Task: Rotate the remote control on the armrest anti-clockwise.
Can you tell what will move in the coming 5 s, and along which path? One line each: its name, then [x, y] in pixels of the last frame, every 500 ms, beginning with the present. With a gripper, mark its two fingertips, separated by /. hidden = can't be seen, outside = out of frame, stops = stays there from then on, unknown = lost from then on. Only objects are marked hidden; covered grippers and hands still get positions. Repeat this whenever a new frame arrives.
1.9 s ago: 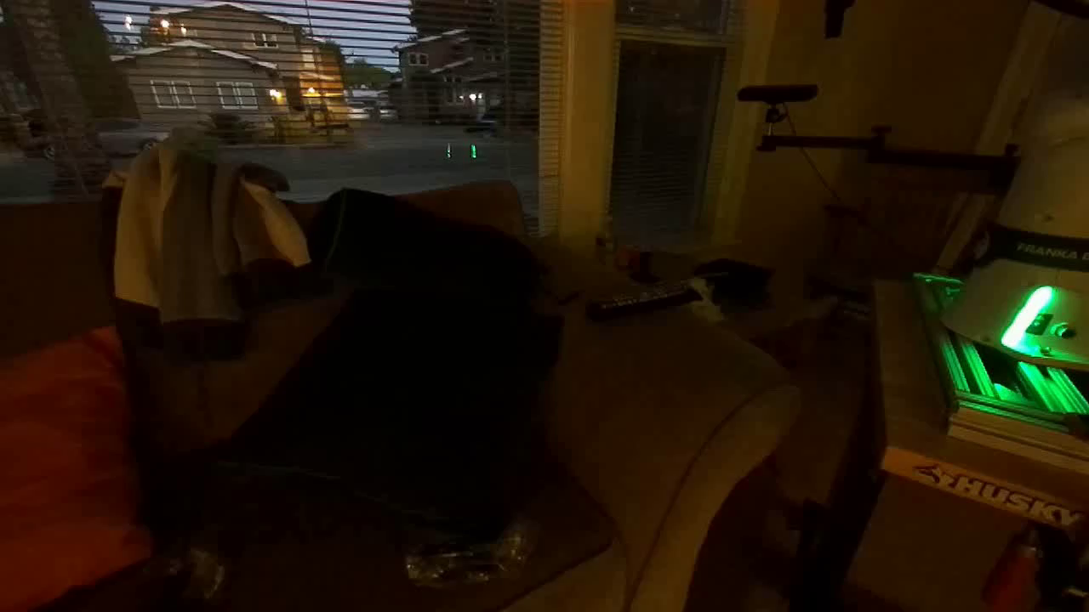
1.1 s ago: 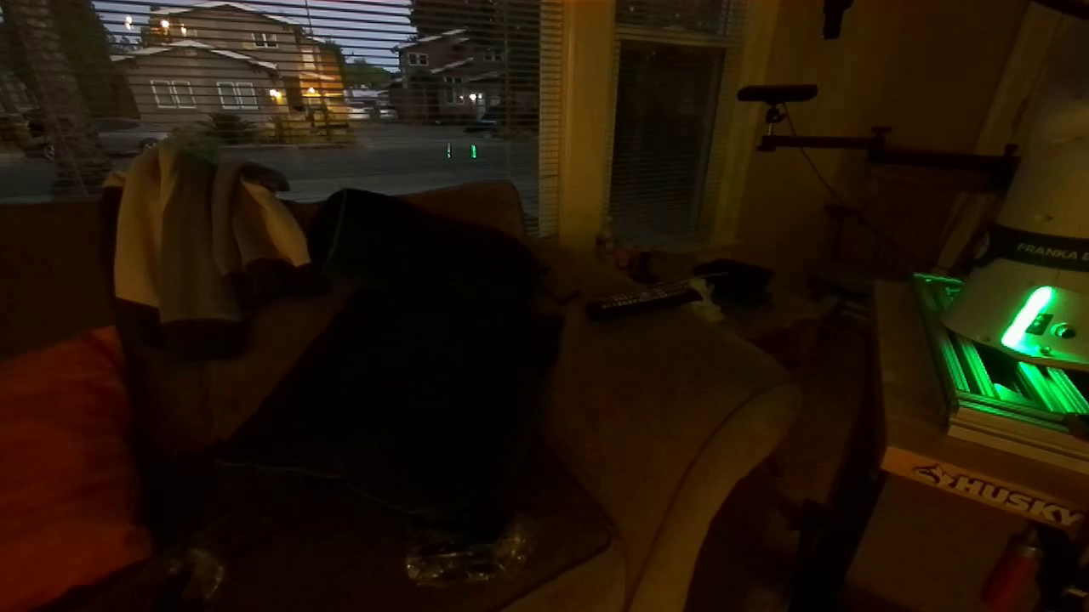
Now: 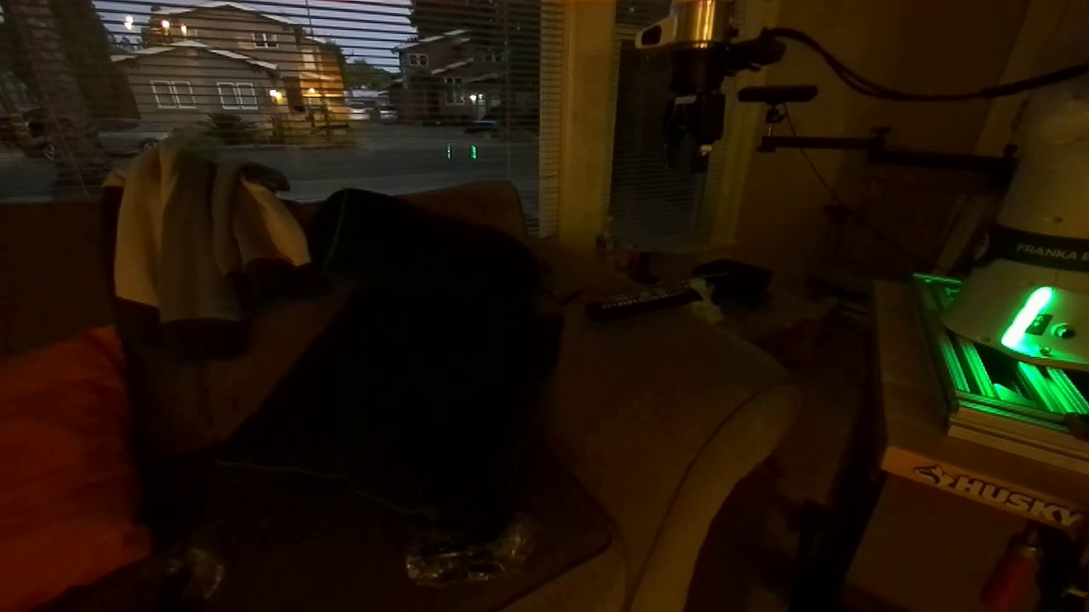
gripper: [673, 165]/[697, 170] [671, 173]/[695, 178] [648, 192]/[670, 202] [638, 228]/[663, 242] [636, 256]/[665, 274] [638, 272]/[666, 290] [635, 279]/[660, 298] [631, 285]/[655, 305] [625, 294]/[640, 307] [625, 295]/[639, 307] [614, 284]/[634, 297]

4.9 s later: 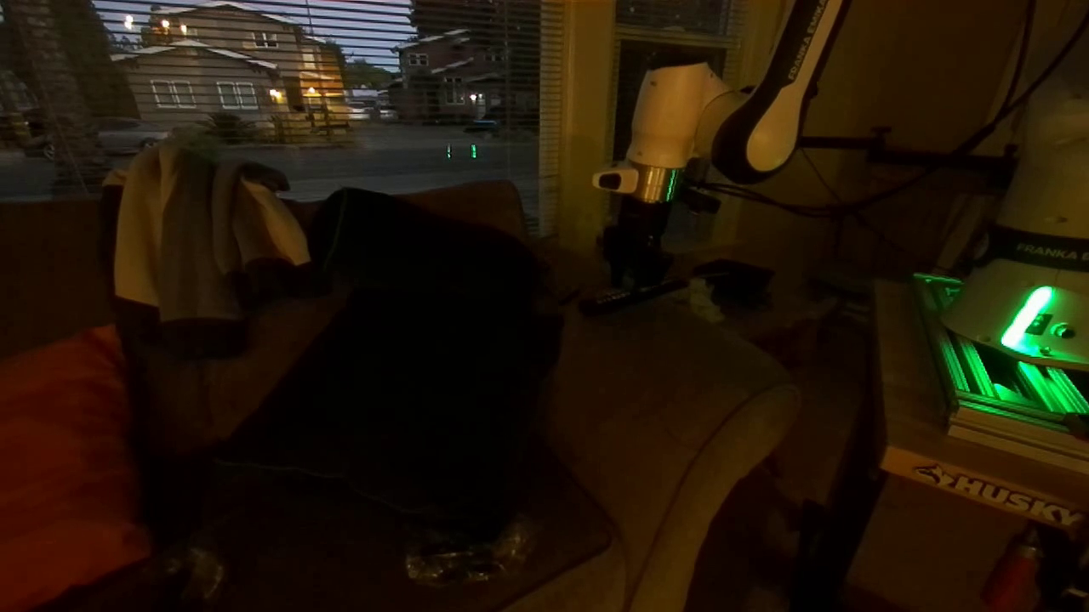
black remote control: [635, 296] [629, 286] [629, 278] [632, 279] [638, 292] [645, 308] [649, 315] [652, 321] [655, 322] [662, 318] [665, 316]
gripper: [617, 289]/[635, 301] [611, 277]/[636, 289] [613, 277]/[642, 285] [614, 277]/[642, 285] [623, 290]/[651, 292] [633, 307]/[657, 305] [644, 326]/[667, 320] [645, 326]/[666, 319] [647, 326]/[666, 318] [654, 322]/[675, 316] [658, 320]/[688, 312]

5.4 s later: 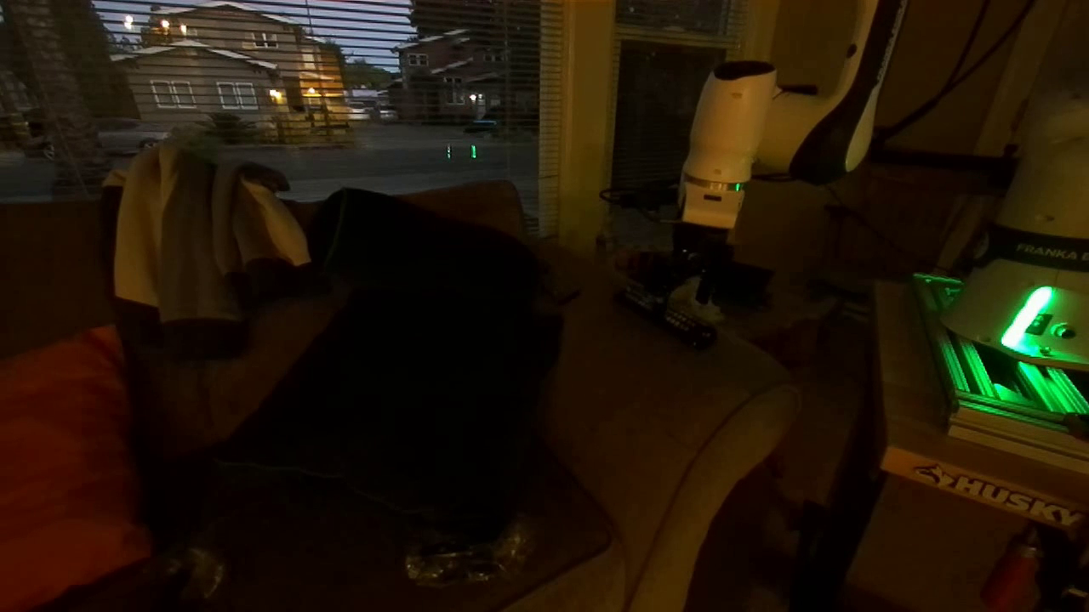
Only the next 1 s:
gripper: [659, 314]/[699, 303] [670, 290]/[713, 279] [677, 240]/[715, 223]

